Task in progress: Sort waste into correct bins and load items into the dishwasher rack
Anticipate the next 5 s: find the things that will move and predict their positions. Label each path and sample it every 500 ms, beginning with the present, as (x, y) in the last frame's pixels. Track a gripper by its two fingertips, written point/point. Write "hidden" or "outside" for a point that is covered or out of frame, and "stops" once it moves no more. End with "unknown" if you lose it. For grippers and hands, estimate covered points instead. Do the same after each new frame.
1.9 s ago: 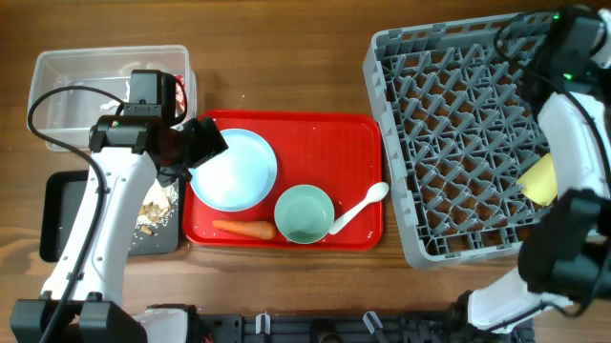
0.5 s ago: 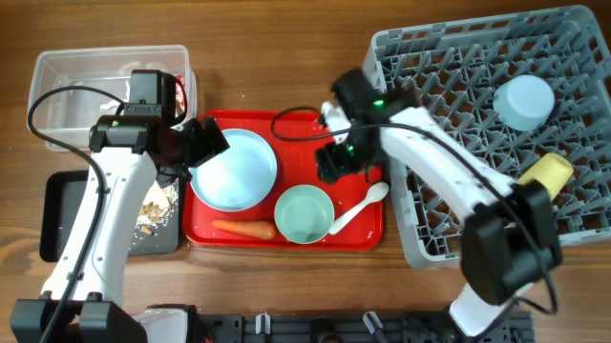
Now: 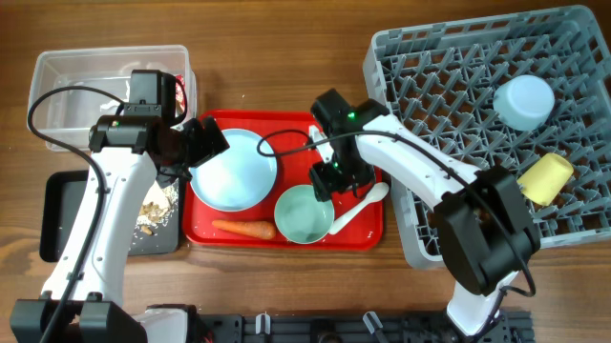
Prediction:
green bowl: (305, 213) (338, 152) hidden (500, 65) (492, 68) (479, 73) (475, 75) (475, 75) hidden hidden (475, 82)
light blue plate: (233, 170) (233, 170) (233, 170) (233, 170) (233, 170) (233, 170) (233, 170) (264, 145) (528, 50) (502, 61) (456, 77)
robot's left gripper: (183, 167)/(223, 143) (183, 167)/(223, 143) (183, 167)/(223, 143) (183, 167)/(223, 143) (183, 167)/(224, 143) (173, 185)/(216, 159) (143, 201)/(182, 167) stops
robot's right gripper: (319, 200)/(342, 191) (367, 146)/(368, 146) (577, 41)/(577, 41) (537, 60)/(537, 60) (465, 93)/(485, 87) (352, 90)/(384, 83) (264, 172)/(286, 167) (309, 134)/(310, 134) (530, 49)/(531, 49) (510, 70)/(510, 70) (436, 95)/(464, 91)

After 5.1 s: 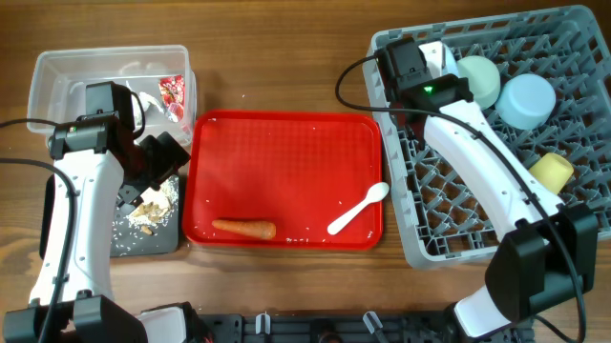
light blue plate: (446, 80) (439, 88) (435, 92) stops
white spoon: (361, 207) (361, 207) (361, 207) (361, 207) (352, 203) (345, 199) (344, 198) (343, 199) (343, 199) (365, 178) (288, 143)
robot's right gripper: (421, 104)/(463, 97) (342, 131)/(392, 130) (317, 171)/(361, 193) (331, 186)/(365, 214) (345, 195)/(353, 203) (340, 191)/(353, 200) (347, 168)/(364, 175) (341, 170)/(360, 176) (343, 174)/(356, 178) (341, 152)/(355, 153) (404, 135)/(419, 132)

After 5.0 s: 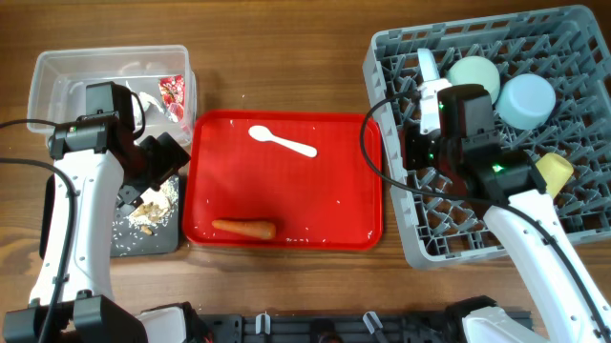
white spoon: (281, 141) (281, 141) (281, 141) (281, 141) (281, 141) (281, 141) (257, 131) (253, 93) (254, 88) stops
robot's right gripper: (399, 133)/(415, 130) (283, 152)/(313, 116) (257, 119)/(285, 82) (249, 142)/(271, 111) (248, 154)/(266, 126) (255, 147)/(267, 132) (260, 144)/(267, 135) (265, 141)/(266, 140) (256, 140)/(278, 118) (244, 86)/(263, 58) (245, 103)/(260, 79)

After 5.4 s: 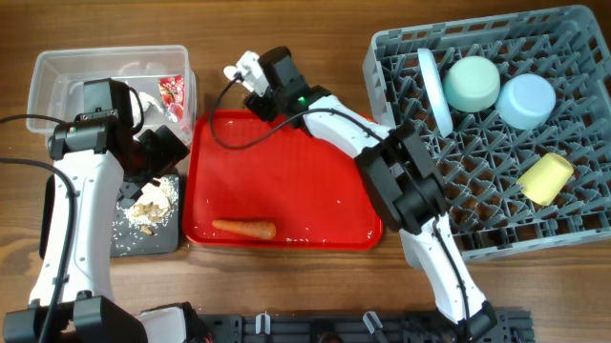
white spoon: (254, 88) (254, 88) (256, 87) (265, 87) (280, 82) (304, 115) (321, 137) (364, 143) (426, 158) hidden hidden
robot's left gripper: (142, 189)/(180, 156) (142, 189)/(180, 155) (142, 189)/(180, 155) (142, 189)/(180, 155) (142, 189)/(180, 155) (142, 188)/(180, 154) (142, 188)/(180, 154) (142, 188)/(180, 155) (142, 188)/(180, 155) (143, 188)/(181, 155) (193, 202)/(234, 172)
robot's right gripper: (249, 99)/(266, 78) (265, 98)/(278, 85) (269, 99)/(273, 95) (274, 104)/(278, 99) (290, 92)/(295, 88) (317, 131)/(323, 127) (324, 148)/(331, 145) (383, 143)/(392, 141) (416, 173)/(423, 173) (417, 181)/(433, 180) (417, 156)/(457, 159)

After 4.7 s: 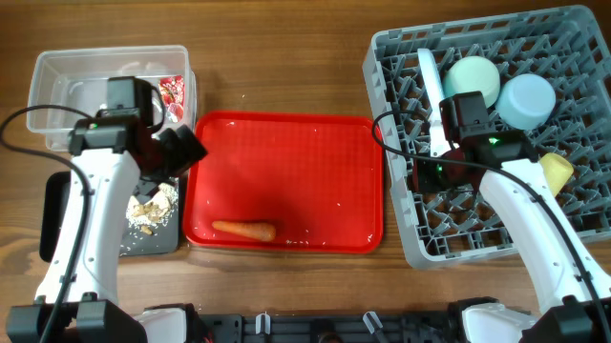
carrot: (245, 231) (245, 231) (248, 227) (254, 216) (232, 206) (136, 223) hidden (95, 232) stops
robot's left gripper: (159, 185)/(199, 155) (212, 223)/(246, 188) (233, 233)/(261, 199) (254, 219)/(263, 207) (233, 210)/(238, 205) (87, 231)/(88, 223) (78, 211)/(82, 179) (182, 209)/(229, 197) (160, 220)/(210, 215) (164, 236)/(213, 229) (164, 237)/(213, 230)
robot's right gripper: (416, 180)/(432, 180) (457, 150)/(499, 163) (454, 151)/(494, 165) (454, 151)/(494, 165) (454, 151)/(494, 165) (454, 150)/(494, 164) (452, 144)/(494, 158) (411, 158)/(458, 160) (449, 177)/(505, 176) (458, 184)/(515, 186) (437, 173)/(487, 172)

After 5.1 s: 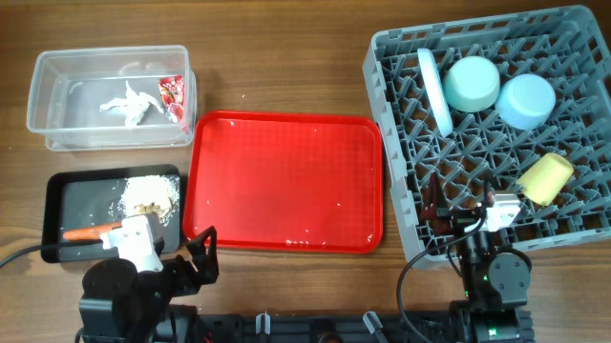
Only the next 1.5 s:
robot's left gripper: (164, 237)/(213, 230) (164, 237)/(213, 230) (153, 204)/(200, 195) (165, 180)/(214, 184)

